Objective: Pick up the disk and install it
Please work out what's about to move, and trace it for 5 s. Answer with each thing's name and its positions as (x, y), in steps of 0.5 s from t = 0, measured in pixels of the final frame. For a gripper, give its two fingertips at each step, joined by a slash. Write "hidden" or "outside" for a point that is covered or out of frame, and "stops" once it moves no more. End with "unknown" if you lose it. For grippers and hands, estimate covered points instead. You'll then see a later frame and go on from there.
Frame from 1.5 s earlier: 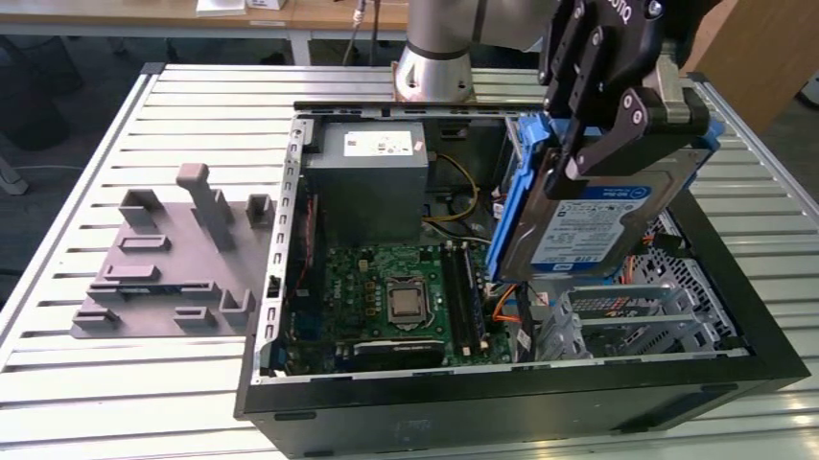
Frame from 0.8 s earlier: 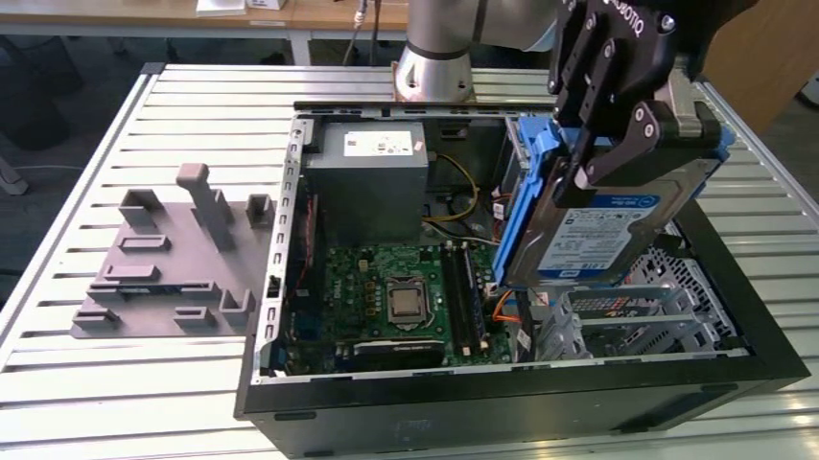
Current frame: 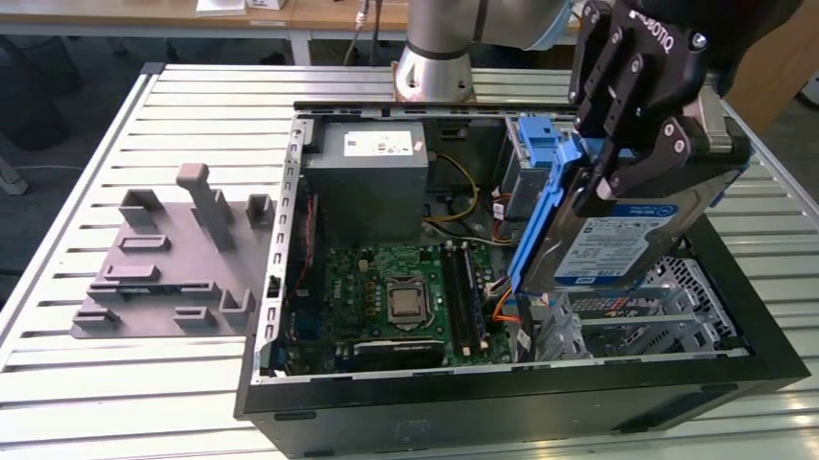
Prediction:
hard disk in blue caddy: (619, 220) (629, 221) (638, 222) (647, 222) (657, 223) (661, 224) (663, 225) (665, 225) (666, 226) (668, 230) (669, 235)
gripper: (575, 179)/(587, 209) (592, 181)/(605, 211) (606, 183)/(620, 213) (619, 185)/(633, 214) (626, 186)/(640, 215) (627, 186)/(642, 215) (628, 186)/(643, 215) (628, 186)/(643, 215) (633, 187)/(648, 215) (642, 190)/(658, 219) (648, 193)/(664, 222)

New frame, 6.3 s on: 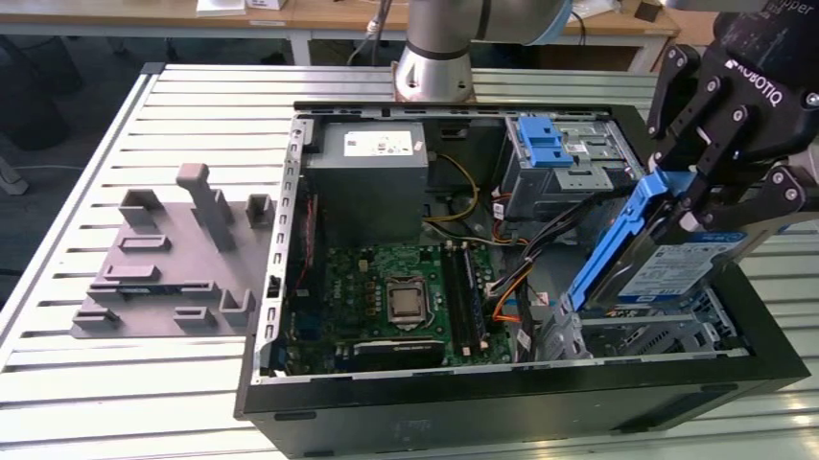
hard disk in blue caddy: (673, 248) (672, 251) (670, 254) (669, 257) (662, 266) (648, 282) (634, 297) (619, 313) (608, 326) stops
gripper: (649, 207)/(665, 236) (647, 211)/(663, 240) (646, 214)/(661, 243) (645, 216)/(660, 245) (643, 218)/(658, 247) (641, 221)/(656, 250) (639, 224)/(654, 253) (635, 225)/(653, 259) (632, 228)/(650, 264) (634, 242)/(641, 258) (633, 255)/(633, 255)

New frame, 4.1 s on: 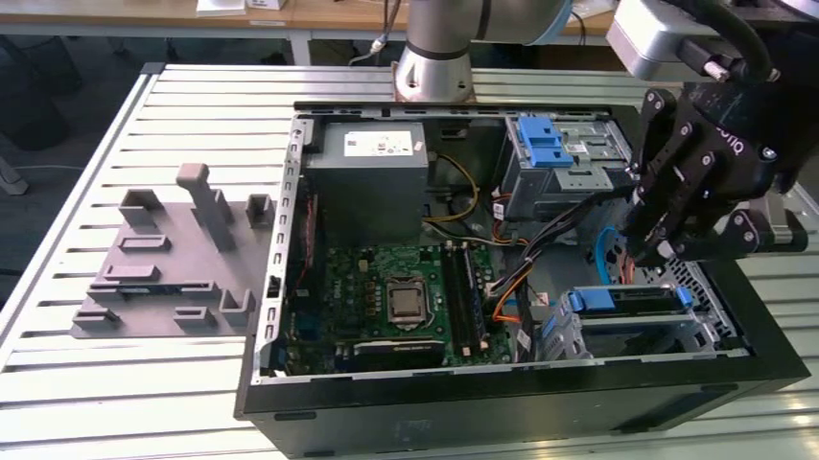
gripper: (632, 229)/(649, 264) (634, 245)/(639, 256) (632, 256)/(632, 256) (629, 260)/(629, 261) (627, 262)/(627, 263) (626, 263)/(626, 264) (627, 264)/(627, 265) (637, 264)/(638, 264) (651, 263)/(651, 264) (669, 263)/(669, 263) (678, 263)/(679, 264)

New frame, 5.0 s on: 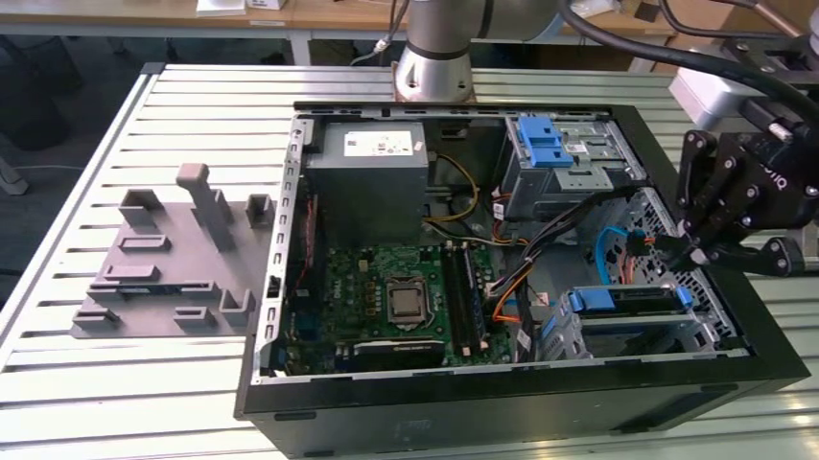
gripper: (678, 263)/(679, 264) (681, 263)/(682, 263) (680, 256)/(681, 257) (679, 250)/(679, 251) (679, 252)/(680, 252) (676, 249)/(679, 253) (674, 243)/(677, 250) (672, 241)/(676, 248) (672, 239)/(676, 245) (671, 235)/(674, 241) (666, 228)/(671, 239)

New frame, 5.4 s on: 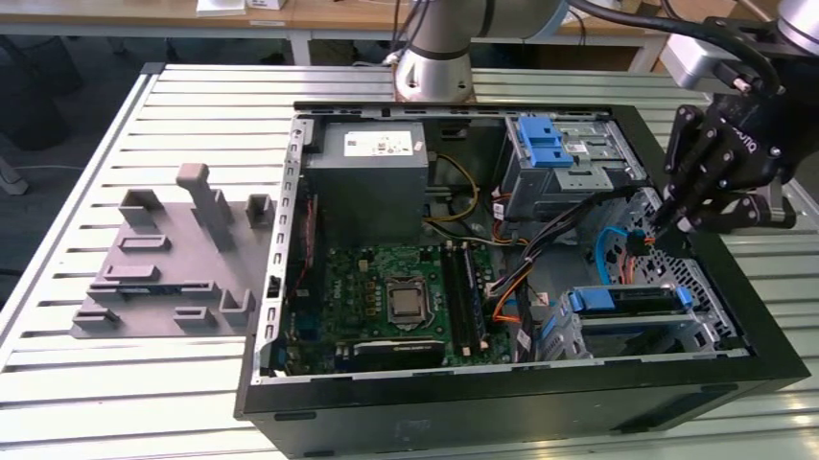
gripper: (662, 224)/(668, 237) (660, 222)/(668, 238) (659, 224)/(667, 243) (658, 229)/(666, 247) (660, 233)/(666, 246) (661, 237)/(663, 242) (656, 238)/(658, 244) stops

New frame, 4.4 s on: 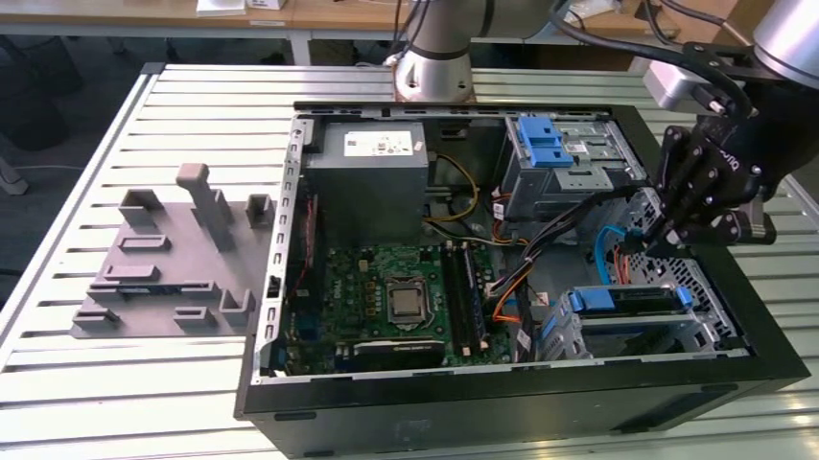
gripper: (655, 243)/(658, 249) (655, 244)/(658, 249) (655, 244)/(658, 250) (655, 245)/(658, 250) (657, 249)/(660, 255) (660, 256)/(663, 261) (659, 258)/(662, 264) (657, 262)/(660, 268) (661, 271)/(664, 277) stops

